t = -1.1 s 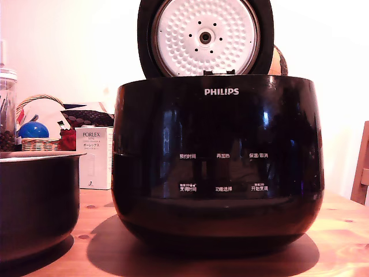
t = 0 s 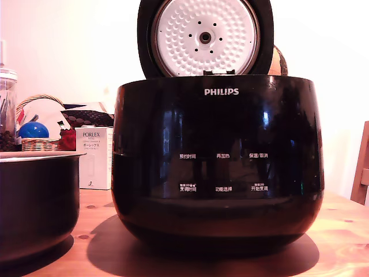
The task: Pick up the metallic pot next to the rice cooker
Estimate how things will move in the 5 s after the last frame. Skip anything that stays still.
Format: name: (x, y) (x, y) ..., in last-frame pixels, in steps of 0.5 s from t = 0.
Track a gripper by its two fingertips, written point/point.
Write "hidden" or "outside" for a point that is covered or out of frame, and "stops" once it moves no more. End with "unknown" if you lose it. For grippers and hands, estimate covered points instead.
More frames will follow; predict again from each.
black robot gripper: outside outside outside (8, 94)/(0, 93) (8, 122)/(0, 120) (10, 146)/(1, 146) (19, 132)/(3, 139) (6, 162)/(1, 157) (2, 176)/(0, 167) (1, 182)/(0, 174) (0, 187)/(0, 179)

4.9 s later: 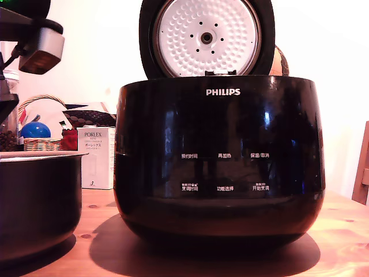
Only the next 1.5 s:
dark metallic pot: (33, 205) (22, 199) (14, 163) (16, 88)
black robot gripper: (0, 188)/(0, 179) (0, 185)/(0, 180) (0, 141)/(0, 138) outside

